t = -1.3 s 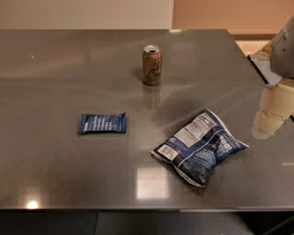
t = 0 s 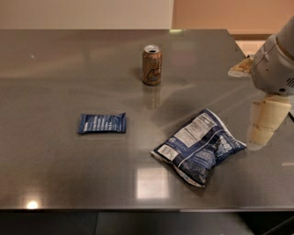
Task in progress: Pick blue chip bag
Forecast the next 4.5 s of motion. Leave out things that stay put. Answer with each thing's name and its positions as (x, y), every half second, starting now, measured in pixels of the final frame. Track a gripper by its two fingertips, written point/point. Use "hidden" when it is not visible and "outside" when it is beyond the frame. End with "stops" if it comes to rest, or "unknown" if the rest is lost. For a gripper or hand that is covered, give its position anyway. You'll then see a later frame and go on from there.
blue chip bag: (199, 147) (199, 147) (199, 147) (199, 147) (199, 147) (199, 147) (199, 147) (200, 138) (201, 125) (203, 102)
robot gripper: (229, 73)/(252, 148) (217, 83)/(246, 156) (209, 90)/(241, 162) (201, 98)/(235, 166) (189, 106)/(225, 168) (191, 117)/(217, 159) (193, 129)/(209, 150) (200, 120)/(209, 136) (203, 107)/(210, 122) (206, 83)/(214, 99)

